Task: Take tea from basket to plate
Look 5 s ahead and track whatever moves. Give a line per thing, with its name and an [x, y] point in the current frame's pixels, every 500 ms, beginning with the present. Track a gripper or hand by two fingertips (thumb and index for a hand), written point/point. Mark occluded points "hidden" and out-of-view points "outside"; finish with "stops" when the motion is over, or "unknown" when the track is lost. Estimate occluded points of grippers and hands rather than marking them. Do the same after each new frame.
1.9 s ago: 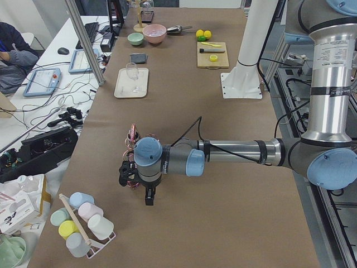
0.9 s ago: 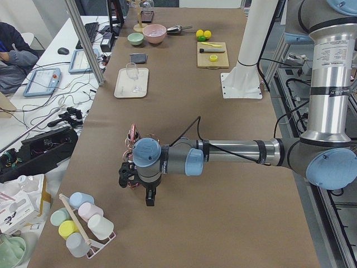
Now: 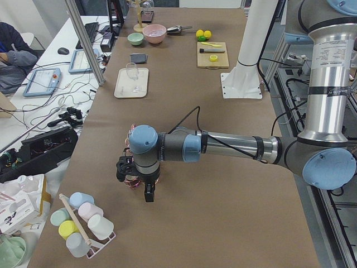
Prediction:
left gripper: [150, 202]/[150, 192] [150, 200]/[150, 190] [147, 198]/[146, 188] [140, 189]/[139, 178] [142, 180]/[135, 170] [140, 166]/[127, 161] [137, 151]/[118, 151] [134, 137]/[112, 141] [136, 128]/[115, 133] [140, 124]/[121, 130] [146, 128]/[127, 134]
person's hand: [1, 54]/[0, 58] [1, 52]/[0, 55] [2, 33]/[0, 36] [4, 29]/[0, 31] stops

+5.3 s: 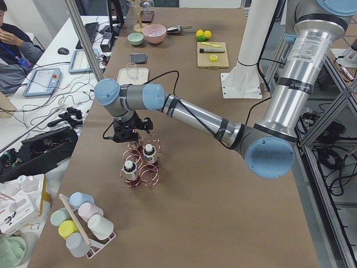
copper wire basket: [141, 160] [141, 160] [141, 160] [141, 160] [141, 160] [141, 160] [142, 155] [144, 147] [146, 136] [146, 116] [154, 100]
tea bottle with white cap: [136, 143] [136, 143] [136, 143] [136, 143] [136, 143] [136, 143] [136, 138] [135, 130] [135, 119] [137, 98] [146, 84]
tea bottle with white cap: [131, 174] [131, 174] [131, 174] [131, 174] [131, 174] [131, 174] [132, 168] [132, 160] [133, 148] [131, 125] [140, 109]
tea bottle with white cap: [151, 156] [151, 156] [151, 156] [151, 156] [151, 156] [151, 156] [151, 151] [151, 142] [152, 132] [151, 112] [159, 97]
left gripper: [150, 132]/[130, 138] [152, 135]/[131, 140] [154, 138]/[133, 142] [152, 141]/[132, 143] [142, 141]/[127, 142] [138, 137]/[130, 138] [136, 129]/[132, 130] [136, 119]/[132, 120] [136, 106]/[133, 107] [138, 82]/[135, 83] [145, 65]/[141, 66]

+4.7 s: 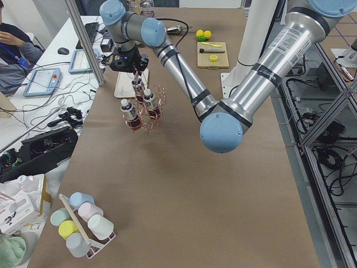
copper wire basket: [146, 107] [158, 95] [157, 83] [164, 79] [172, 76] [179, 73] stops
tea bottle with white cap: [138, 89] [150, 79] [150, 68] [157, 65] [164, 63] [170, 61] stops
tea bottle with white cap: [131, 114] [144, 104] [145, 89] [154, 86] [162, 82] [169, 79] stops
tea bottle with white cap: [151, 104] [163, 91] [162, 80] [169, 76] [177, 72] [183, 69] stops
left gripper: [139, 71]/[136, 72] [148, 60]/[145, 61] [155, 50]/[151, 50] [162, 47]/[158, 47] [169, 45]/[165, 45] [175, 43]/[171, 43] [176, 44]/[173, 44] stops
right gripper: outside outside outside outside outside outside outside outside [159, 13]/[162, 12] [151, 20]/[156, 21] [151, 27]/[156, 28]

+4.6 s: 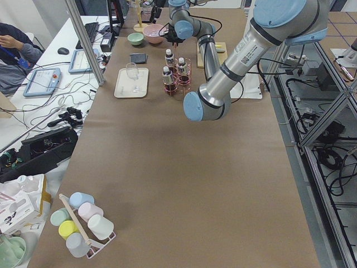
right gripper: [150, 22]/[155, 23] [151, 28]/[156, 29] [153, 34]/[158, 36] [156, 41]/[162, 43] [160, 47]/[166, 48] [161, 48]/[168, 50] [163, 49]/[169, 50] [164, 50]/[170, 51] stops

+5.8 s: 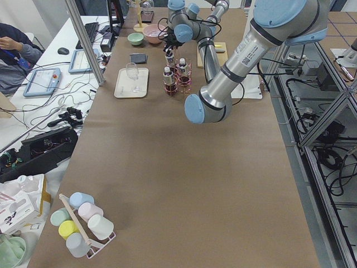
copper wire basket: [178, 75] [179, 75] [180, 75] [180, 75] [179, 75] [178, 75] [178, 75] [170, 76] [160, 76] [156, 90] [152, 106]
tea bottle with white cap: [171, 61] [173, 60] [175, 58] [176, 53] [171, 46] [162, 42] [152, 39] [141, 43] [130, 50] hidden hidden
tea bottle with white cap: [169, 80] [169, 80] [169, 80] [169, 81] [169, 81] [169, 81] [169, 81] [160, 82] [149, 83] [142, 97] [136, 111]
tea bottle with white cap: [184, 71] [184, 72] [185, 73] [185, 73] [184, 72] [183, 72] [183, 72] [175, 72] [166, 74] [161, 89] [157, 105]
left gripper: [176, 48]/[173, 48] [176, 48]/[173, 48] [176, 48]/[173, 48] [176, 48]/[173, 48] [176, 48]/[173, 48] [175, 48]/[172, 48] [174, 48]/[171, 48] [167, 48]/[164, 48] [159, 47]/[155, 47] [151, 62]/[148, 62] [144, 79]/[141, 78]
right gripper: [166, 51]/[170, 52] [168, 49]/[172, 50] [171, 46]/[176, 47] [173, 41]/[177, 42] [168, 34]/[172, 35] [159, 28]/[163, 29] [147, 24]/[152, 25] [137, 28]/[141, 29] [126, 35]/[130, 36] [125, 42]/[130, 43] [125, 48]/[130, 49]

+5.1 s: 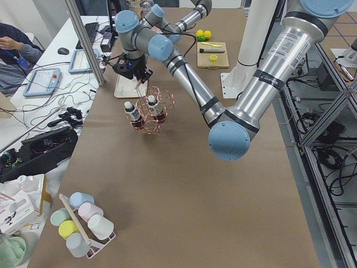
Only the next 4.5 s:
copper wire basket: [151, 109] [151, 130] [150, 148] [149, 150] [147, 152] [140, 157] [132, 161] [126, 165] stops
tea bottle with white cap: [134, 115] [132, 130] [130, 145] [127, 152] [125, 159] [118, 166] [111, 173] [105, 178] stops
tea bottle with white cap: [156, 109] [154, 132] [151, 152] [151, 152] [151, 152] [144, 156] [137, 161] [131, 164] stops
left gripper: [142, 83]/[139, 82] [142, 105]/[140, 103] [141, 124]/[140, 122] [139, 127]/[137, 125] [137, 129]/[135, 128] [128, 134]/[125, 133] [117, 140]/[114, 139] [110, 144]/[107, 143] stops
right gripper: [126, 50]/[130, 51] [125, 50]/[131, 52] [125, 51]/[132, 52] [126, 48]/[132, 52] [127, 45]/[133, 51] [136, 36]/[141, 40] [145, 26]/[150, 28] [152, 18]/[156, 20] outside outside
person's hand: [2, 37]/[0, 40] [2, 37]/[0, 40] [2, 37]/[0, 40] [2, 37]/[0, 40] [2, 37]/[0, 40] [2, 38]/[0, 40] [2, 38]/[0, 41] [2, 40]/[0, 43] [4, 46]/[1, 51] [5, 52]/[2, 58]

